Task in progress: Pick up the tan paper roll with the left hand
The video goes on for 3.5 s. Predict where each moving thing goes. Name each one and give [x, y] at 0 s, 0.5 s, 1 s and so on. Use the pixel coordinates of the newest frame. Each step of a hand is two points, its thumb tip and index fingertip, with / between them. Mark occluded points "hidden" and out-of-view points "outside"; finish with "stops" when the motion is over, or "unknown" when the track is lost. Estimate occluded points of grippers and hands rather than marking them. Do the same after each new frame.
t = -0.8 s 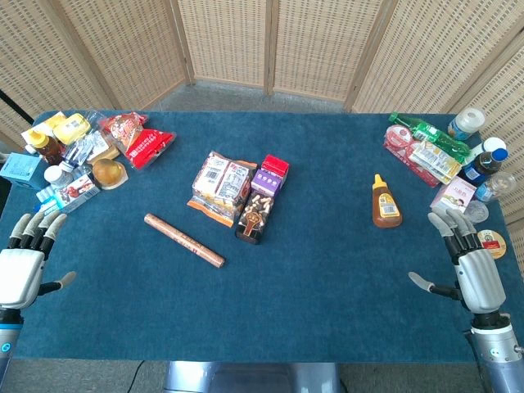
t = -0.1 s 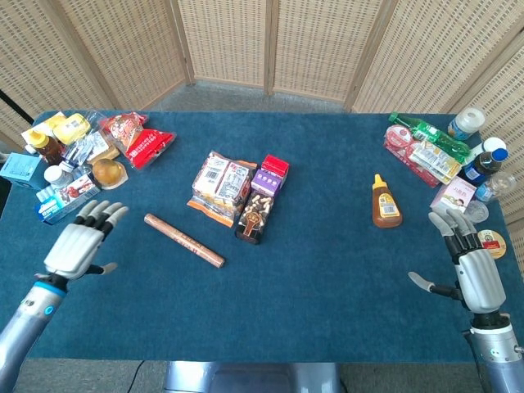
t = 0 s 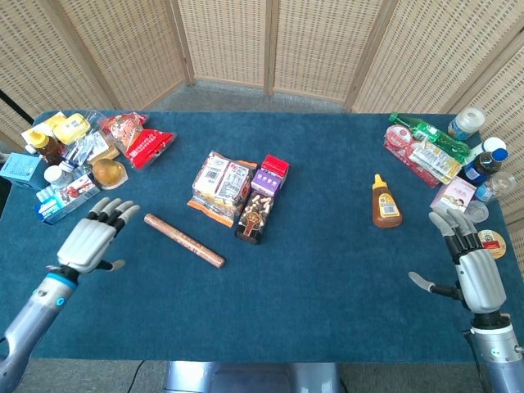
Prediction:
tan paper roll: [184, 241] [184, 241] [184, 241] [185, 240] [184, 240] [178, 242] [168, 231] [161, 219]
left robot hand: [124, 262]/[138, 207] [153, 264]/[171, 217] [174, 265]/[191, 229] [180, 262]/[192, 236] [182, 257]/[195, 234] [181, 253]/[191, 236] [174, 240]/[181, 225] [169, 228]/[174, 212]
right robot hand: [409, 273]/[430, 214] [411, 273]/[432, 213] [412, 272]/[435, 213] stops

